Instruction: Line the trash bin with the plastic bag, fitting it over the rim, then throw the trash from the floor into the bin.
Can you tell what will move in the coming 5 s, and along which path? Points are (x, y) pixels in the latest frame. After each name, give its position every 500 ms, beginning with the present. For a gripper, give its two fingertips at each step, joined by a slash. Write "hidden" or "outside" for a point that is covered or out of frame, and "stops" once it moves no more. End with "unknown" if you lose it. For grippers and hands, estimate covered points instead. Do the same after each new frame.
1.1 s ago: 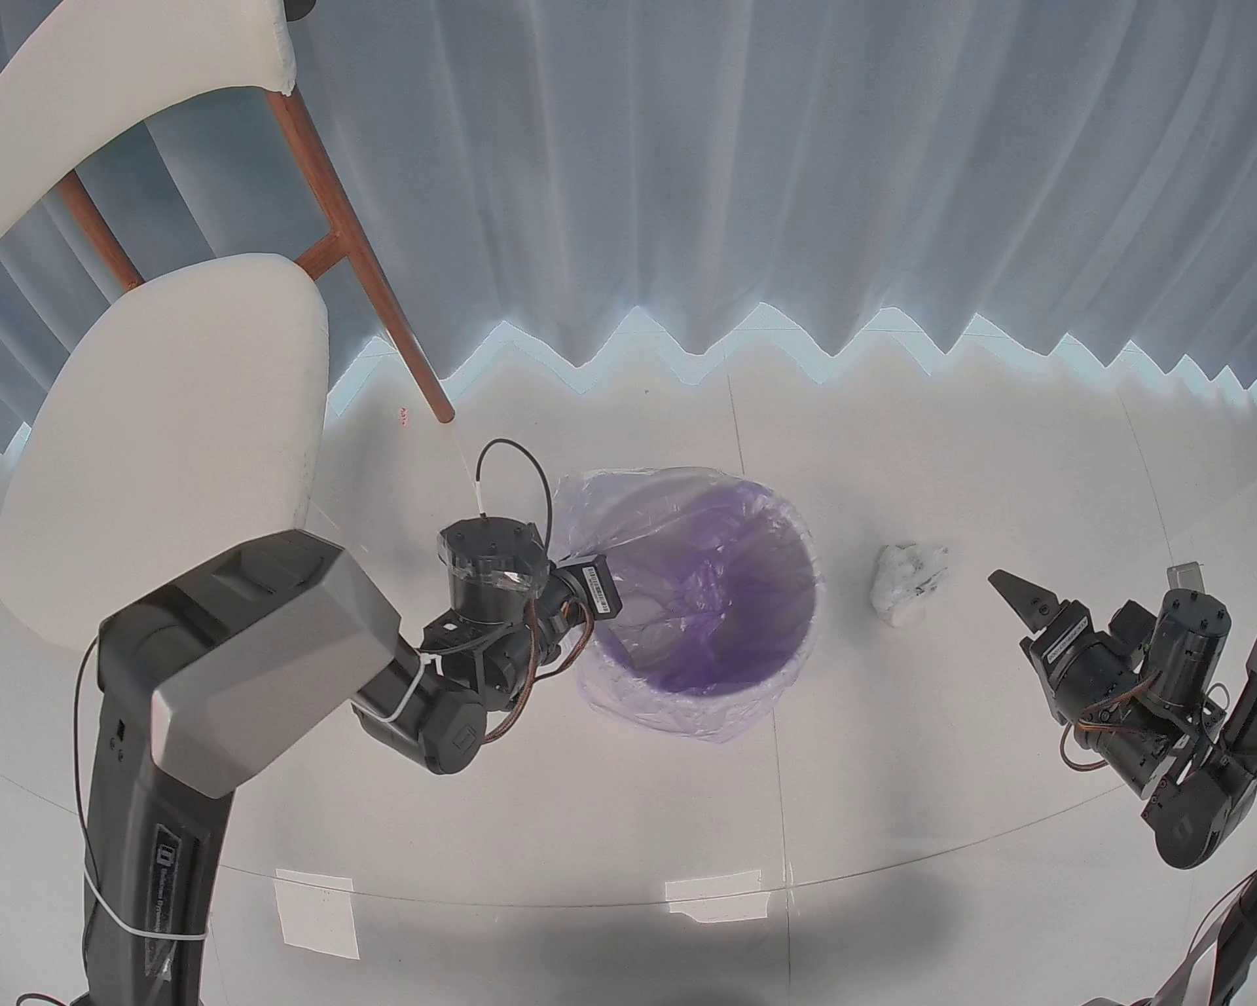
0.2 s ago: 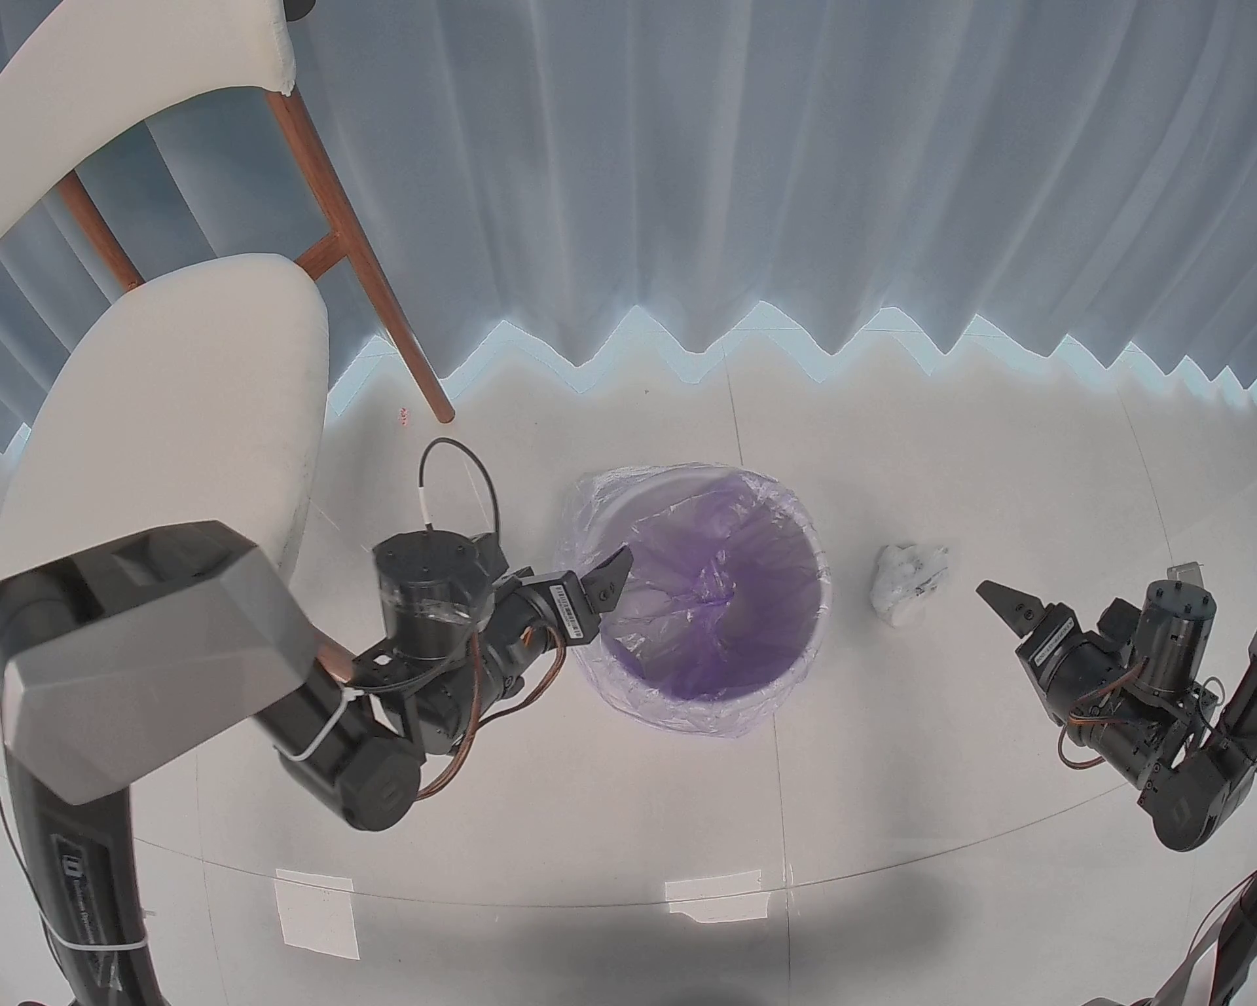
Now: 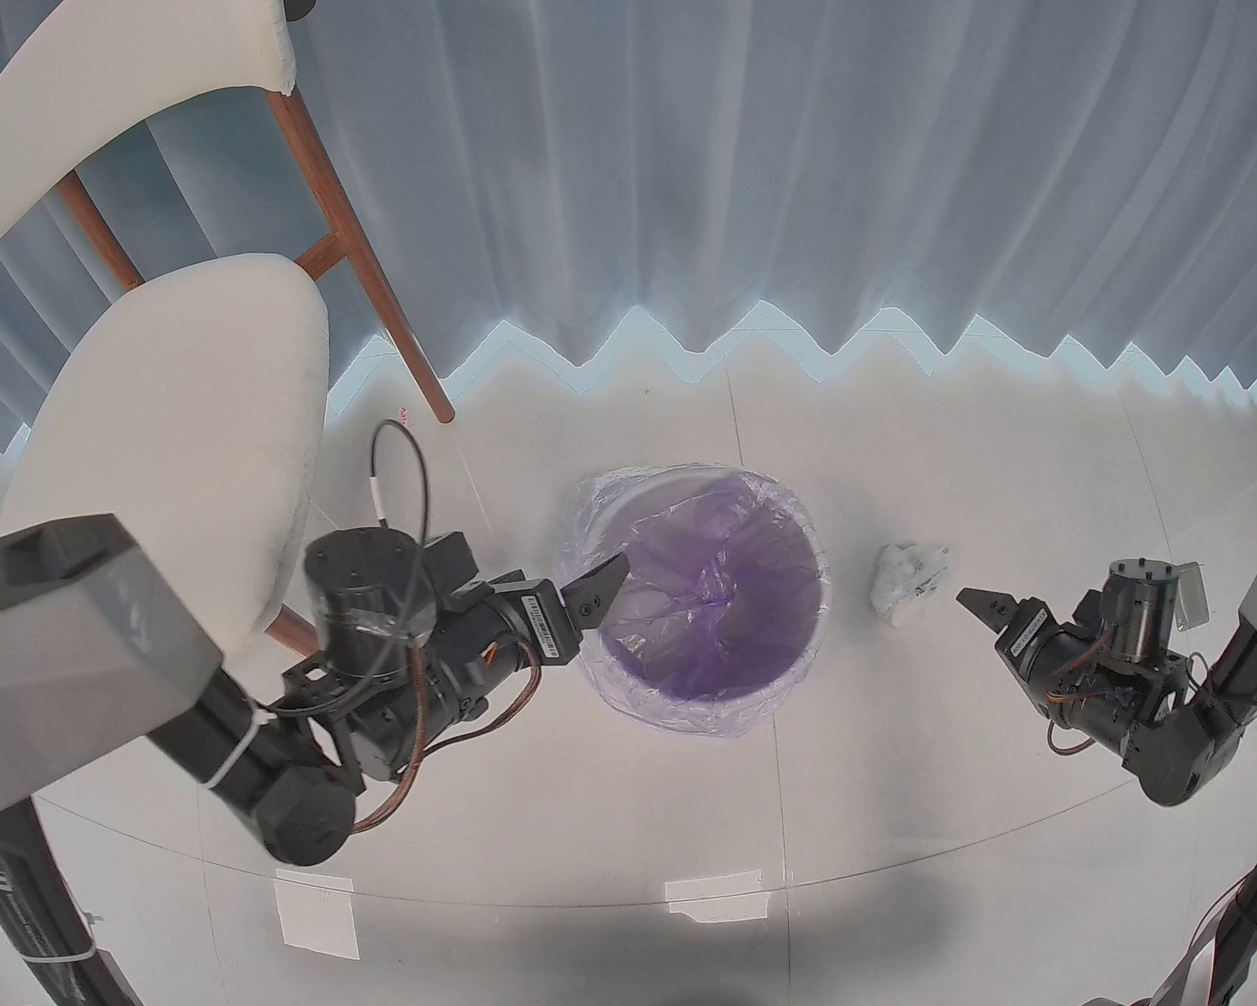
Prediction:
crumpled white trash: (909, 582) (911, 597) (914, 637) (912, 651) (962, 616) (995, 588) (920, 615) (776, 660) (760, 658) (727, 674) (710, 680)
purple plastic bag: (701, 597) (702, 617) (703, 668) (703, 684) stops
round trash bin: (705, 597) (706, 618) (709, 671) (709, 688) stops
robot's left gripper: (524, 578)/(622, 565) (448, 580)/(544, 588) (414, 536)/(513, 541) (383, 495)/(479, 490) (352, 490)/(417, 446) (310, 541)/(375, 510) (261, 513)/(321, 483) (259, 521)/(312, 504) (258, 542)/(312, 530) (239, 557)/(295, 548) (233, 571)/(291, 569)
robot's right gripper: (964, 602)/(1009, 661) (944, 600)/(1002, 638) (919, 603)/(975, 634) (924, 639)/(946, 651) (983, 619)/(987, 622) (1035, 588)/(1040, 592) (954, 598)/(960, 599) (808, 651)/(816, 650) (790, 650)/(797, 650) (753, 667)/(760, 667) (737, 670)/(746, 670)

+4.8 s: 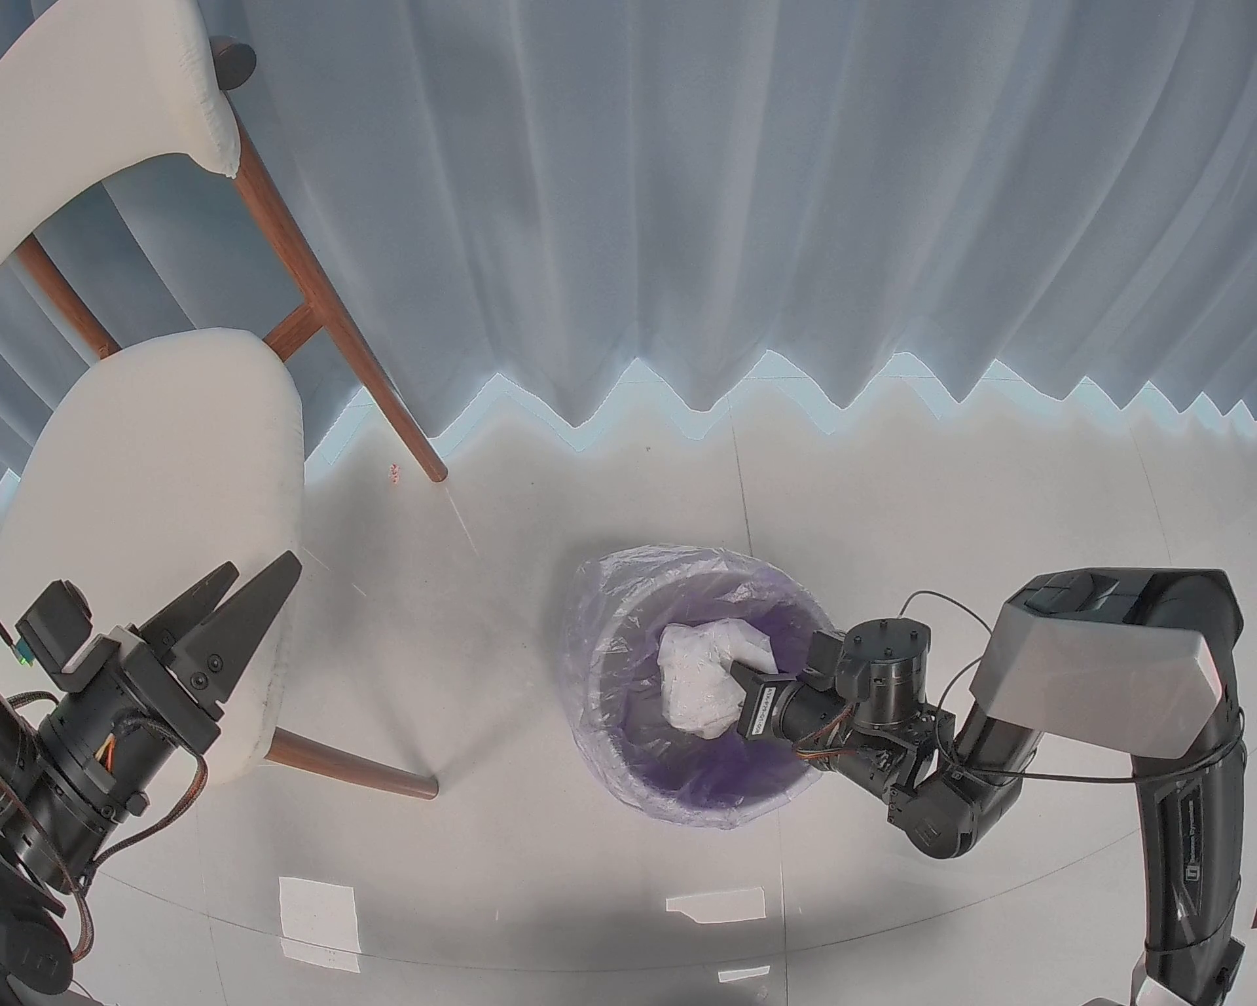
robot's left gripper: (234, 570)/(292, 567) (229, 574)/(290, 576) (192, 597)/(250, 603) (119, 579)/(176, 571) (65, 633)/(125, 616) (79, 750)/(141, 773) (79, 827)/(150, 884) (76, 841)/(154, 888) (50, 841)/(124, 864) (32, 841)/(101, 850) (62, 847)/(151, 895)
robot's right gripper: (739, 668)/(746, 668) (704, 652)/(779, 652) (759, 613)/(842, 616) (958, 533)/(1028, 558) (1129, 504)/(1181, 547) (1190, 576)/(1241, 604) (1210, 692)/outside (1186, 824)/(1248, 803) (1207, 817)/outside (1187, 838)/(1253, 797) (1195, 830)/outside

